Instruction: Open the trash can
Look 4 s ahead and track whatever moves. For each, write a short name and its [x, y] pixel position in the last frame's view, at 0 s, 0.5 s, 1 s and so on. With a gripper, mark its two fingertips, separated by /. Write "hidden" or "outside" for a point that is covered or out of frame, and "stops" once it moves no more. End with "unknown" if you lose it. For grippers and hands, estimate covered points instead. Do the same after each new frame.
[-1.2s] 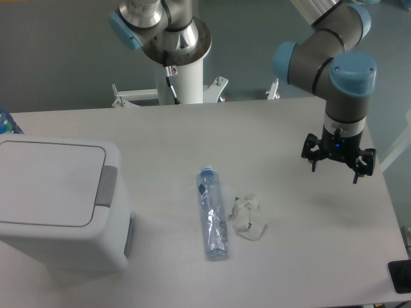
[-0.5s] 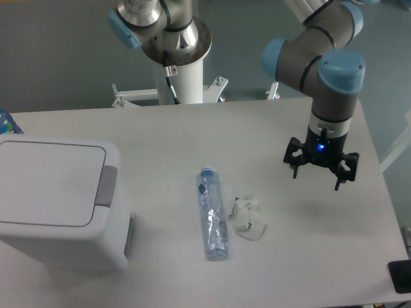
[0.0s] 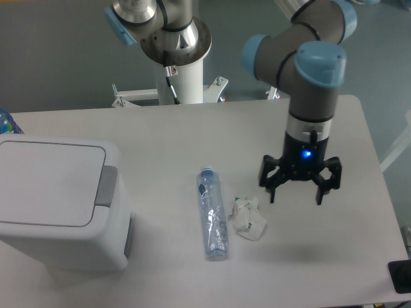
white trash can lid: [46, 184] [46, 184] [46, 184] [46, 184] [46, 184] [29, 170] [2, 154] [2, 163] [3, 164]
gripper: [318, 199]/[276, 199] [264, 201]/[214, 197] [201, 175]/[153, 166] [173, 188]/[125, 176] [162, 204]/[115, 191] [155, 204]/[108, 191] [155, 204]/[108, 191] [164, 202]/[114, 188] [270, 192]/[219, 188]

